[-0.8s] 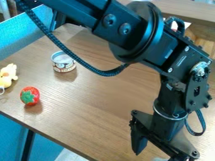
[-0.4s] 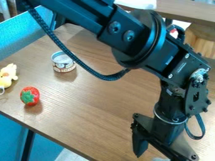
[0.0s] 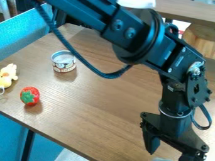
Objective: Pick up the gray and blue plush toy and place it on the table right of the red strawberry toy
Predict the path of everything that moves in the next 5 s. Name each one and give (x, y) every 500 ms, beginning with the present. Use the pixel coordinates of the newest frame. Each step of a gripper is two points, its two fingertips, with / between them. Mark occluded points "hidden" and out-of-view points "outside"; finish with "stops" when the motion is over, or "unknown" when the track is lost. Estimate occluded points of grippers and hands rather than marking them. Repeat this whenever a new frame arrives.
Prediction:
gray and blue plush toy: (161, 160) hidden hidden hidden (180, 160) (113, 143) (68, 127) (56, 116) (53, 111) (66, 113) (79, 115)
black robot gripper: (151, 154)/(181, 160) (156, 160)/(187, 160) (155, 160)/(180, 160) (167, 160)/(183, 160) (167, 160)/(185, 160) (110, 136)/(124, 143) (69, 117)/(82, 127) (54, 108)/(67, 115) (49, 103)/(64, 109) (57, 106)/(78, 111) (66, 110)/(91, 112)

